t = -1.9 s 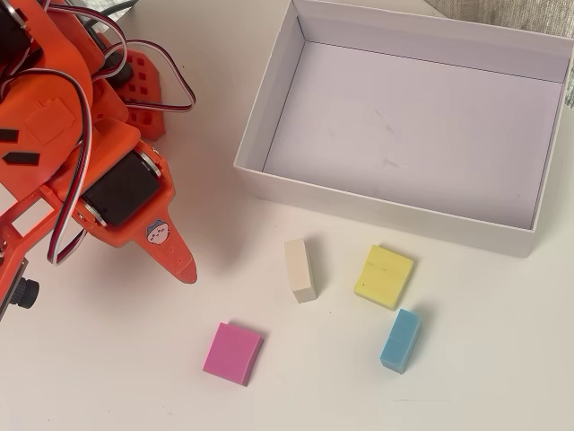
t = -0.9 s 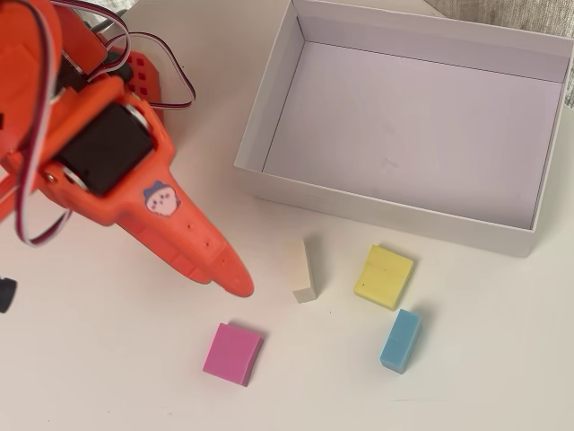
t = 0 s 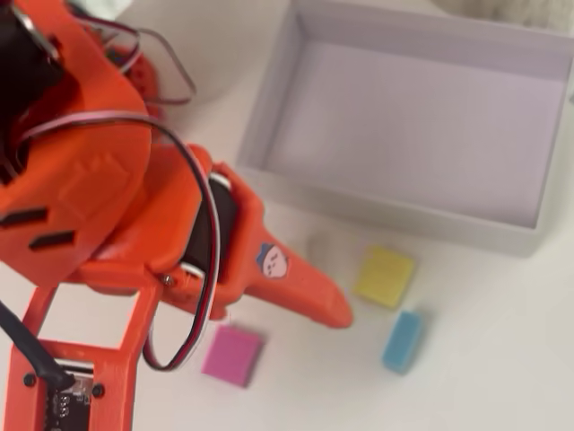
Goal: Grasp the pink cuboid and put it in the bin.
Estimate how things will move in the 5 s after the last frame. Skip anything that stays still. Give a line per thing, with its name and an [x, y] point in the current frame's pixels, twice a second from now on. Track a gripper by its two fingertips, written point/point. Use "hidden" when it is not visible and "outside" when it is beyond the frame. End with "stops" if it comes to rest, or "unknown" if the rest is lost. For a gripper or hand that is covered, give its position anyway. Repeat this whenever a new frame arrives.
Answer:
pink cuboid: [233, 354] [233, 354] [233, 354] hidden hidden hidden [359, 123] [399, 160] [416, 164] stops
orange robot gripper: [349, 321]/[224, 316] [303, 351]/[197, 350] [298, 362]/[199, 356] [294, 364]/[204, 350] [318, 289]/[244, 290] [349, 195]/[294, 216] [381, 101]/[344, 143] [409, 104]/[346, 162] [367, 204]/[323, 257] [256, 312]/[227, 304] [233, 299]/[219, 293]

